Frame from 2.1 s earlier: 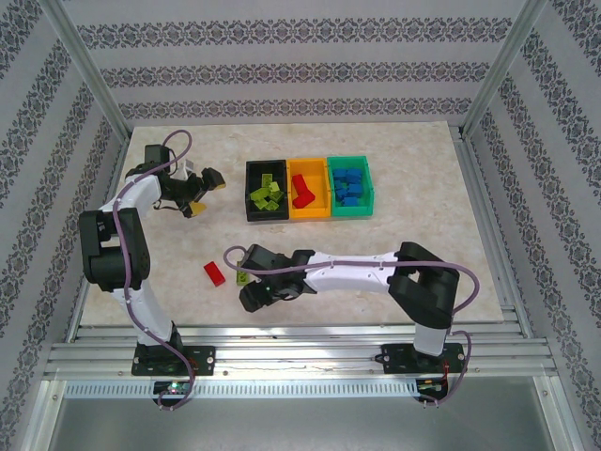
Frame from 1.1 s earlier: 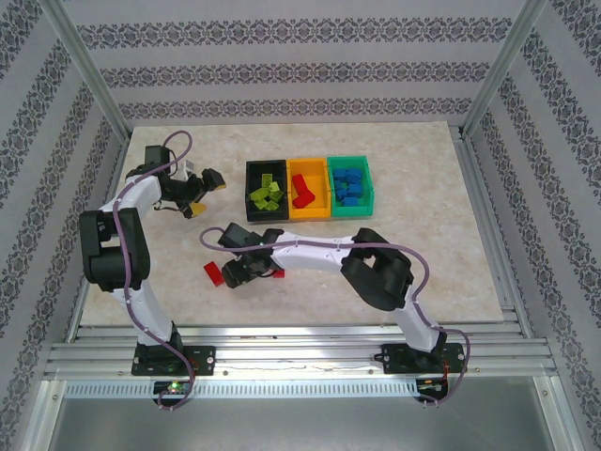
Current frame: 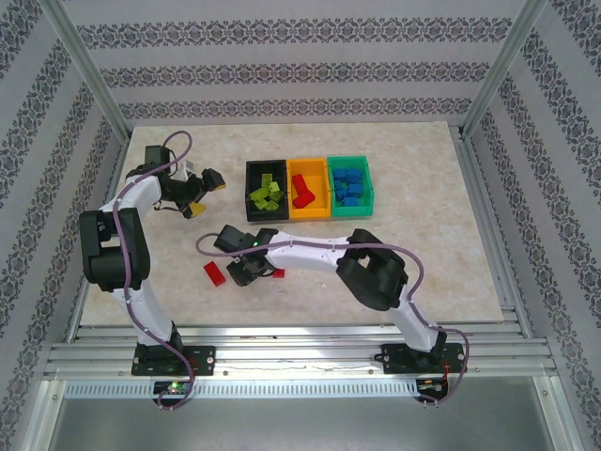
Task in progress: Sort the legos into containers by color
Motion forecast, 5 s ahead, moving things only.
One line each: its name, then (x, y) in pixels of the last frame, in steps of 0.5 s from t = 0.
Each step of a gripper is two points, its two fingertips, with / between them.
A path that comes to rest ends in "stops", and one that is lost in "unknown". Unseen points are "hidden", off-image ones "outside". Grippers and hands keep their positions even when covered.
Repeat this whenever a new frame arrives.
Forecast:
red lego brick: (279, 265) (279, 265) (279, 265) (279, 265) hidden hidden hidden hidden (317, 185) stops
robot's right gripper: (241, 275)/(249, 270) (261, 192)/(270, 190) (262, 207)/(276, 203) (272, 268)/(288, 261) (271, 271)/(287, 264) (280, 264)/(288, 261) (294, 222)/(302, 221) (299, 171)/(312, 170) (282, 219)/(297, 214) (261, 250)/(274, 239) (259, 253)/(269, 243)

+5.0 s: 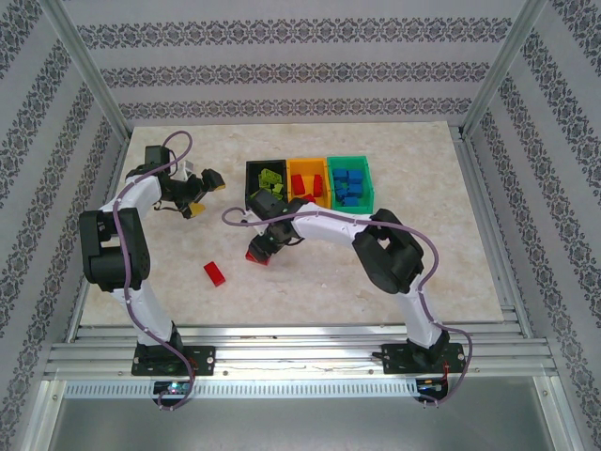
red lego brick: (257, 256) (258, 255) hidden (264, 247) (277, 231) (298, 205) (311, 190) (311, 190) hidden hidden (311, 190)
red lego brick: (214, 273) (214, 273) (214, 273) (214, 273) (214, 273) (214, 273) (214, 273) hidden hidden (273, 209) (294, 194)
robot's right gripper: (258, 253)/(270, 243) (257, 253)/(267, 245) (253, 252)/(266, 240) (259, 258)/(265, 253) (292, 208)/(299, 205) (291, 186)/(306, 182) (243, 252)/(257, 241) (214, 279)/(229, 266) (214, 278)/(224, 270) (257, 245)/(266, 240) (293, 182)/(310, 180)

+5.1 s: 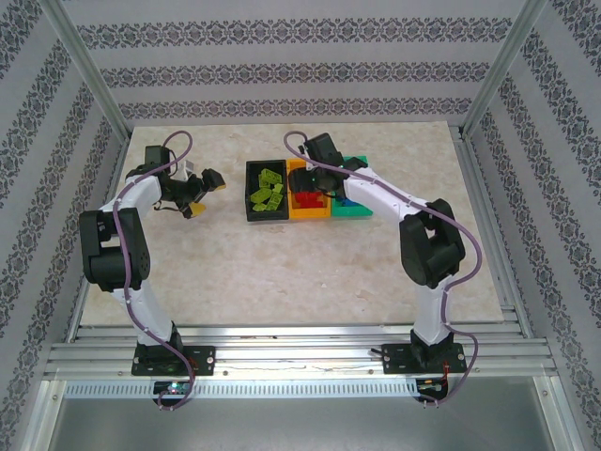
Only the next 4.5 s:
robot's left gripper: (205, 206)/(223, 187) (204, 206)/(222, 187) (194, 205)/(216, 188) (174, 212)/(196, 193) (156, 234)/(182, 215) (142, 243)/(171, 226) (164, 221)/(196, 214) (176, 214)/(209, 214) stops
robot's right gripper: (294, 182)/(312, 180) (318, 205)/(338, 200) (378, 202)/(407, 203) (402, 204)/(434, 209) (394, 200)/(427, 203) (383, 202)/(415, 200) (382, 211)/(413, 208) stops

